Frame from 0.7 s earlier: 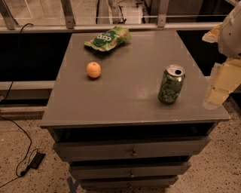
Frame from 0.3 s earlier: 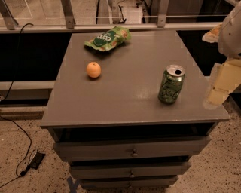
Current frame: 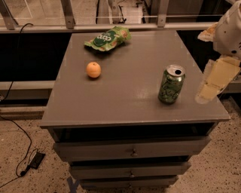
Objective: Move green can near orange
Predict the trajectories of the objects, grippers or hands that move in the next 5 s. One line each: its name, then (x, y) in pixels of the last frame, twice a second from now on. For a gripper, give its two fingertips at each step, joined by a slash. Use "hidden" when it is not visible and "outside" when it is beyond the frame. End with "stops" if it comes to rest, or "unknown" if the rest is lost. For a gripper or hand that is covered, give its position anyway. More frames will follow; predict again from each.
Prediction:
green soda can: (171, 84) (171, 84) (171, 84) (171, 83) (165, 77) (155, 69) (141, 62) (126, 63) (116, 64) (109, 66) (109, 66)
robot gripper: (200, 100)/(199, 38) (185, 94)/(189, 42) (175, 88)/(179, 56) (169, 84)/(170, 68) (163, 78)/(164, 62) (154, 70)/(155, 54) (140, 63)/(141, 47) (125, 64)/(126, 47) (115, 65)/(114, 49) (108, 68)/(107, 47) (116, 70)/(112, 39)

